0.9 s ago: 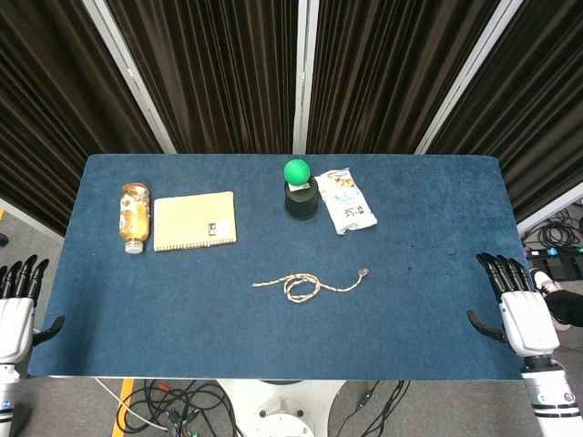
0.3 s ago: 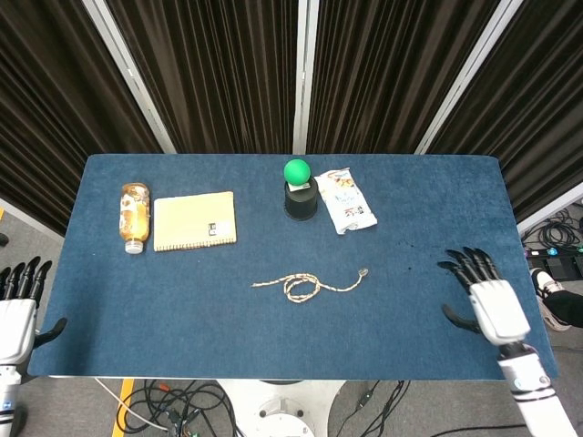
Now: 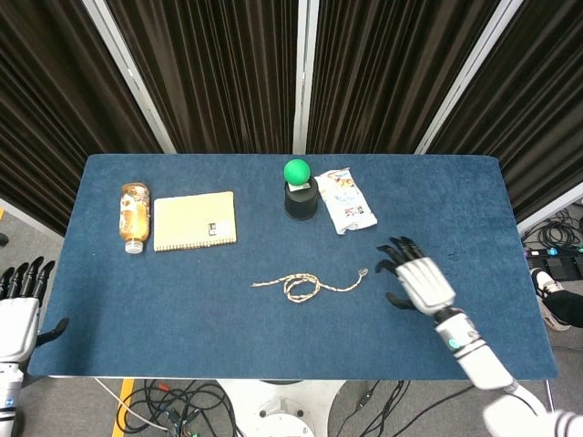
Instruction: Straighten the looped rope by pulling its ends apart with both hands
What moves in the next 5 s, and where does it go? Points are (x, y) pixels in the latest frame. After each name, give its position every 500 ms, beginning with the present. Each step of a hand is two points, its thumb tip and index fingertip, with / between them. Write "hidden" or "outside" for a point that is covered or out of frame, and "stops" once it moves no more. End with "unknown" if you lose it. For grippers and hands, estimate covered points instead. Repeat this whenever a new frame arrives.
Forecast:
beige braided rope: (308, 285) (308, 285) (308, 285) (308, 284) (311, 280) (320, 277) (323, 276) (325, 276) (326, 276) (321, 275) (310, 268)
left robot hand: (67, 320)/(54, 261) (68, 319)/(55, 261) (67, 319)/(54, 260) (77, 311)/(69, 253) (163, 289)/(174, 247) (235, 293)/(248, 268) (254, 289)/(261, 274) (263, 286)/(266, 277) (263, 285)/(265, 278) (243, 276)/(244, 269) (181, 266)/(181, 259)
right robot hand: (387, 294)/(376, 270) (358, 296)/(350, 279) (347, 290)/(344, 284) (350, 290)/(347, 283) (360, 274)/(358, 268) (382, 267)/(380, 260) (386, 267)/(385, 260) (388, 268)/(387, 262) (392, 268)/(391, 262) (407, 267)/(407, 261) (434, 273)/(434, 266)

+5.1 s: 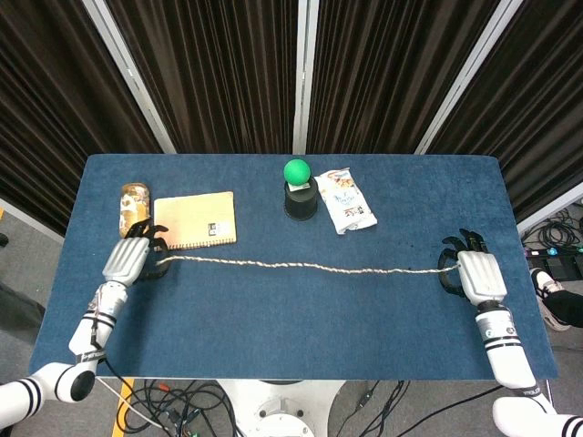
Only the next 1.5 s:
beige braided rope: (308, 266) (301, 280) stops
left robot hand: (168, 264)/(167, 257) (164, 272)/(163, 265) (145, 275)/(146, 243) (113, 274)/(109, 229)
right robot hand: (440, 274)/(440, 268) (431, 280)/(431, 274) (443, 284)/(443, 245) (465, 284)/(471, 235)

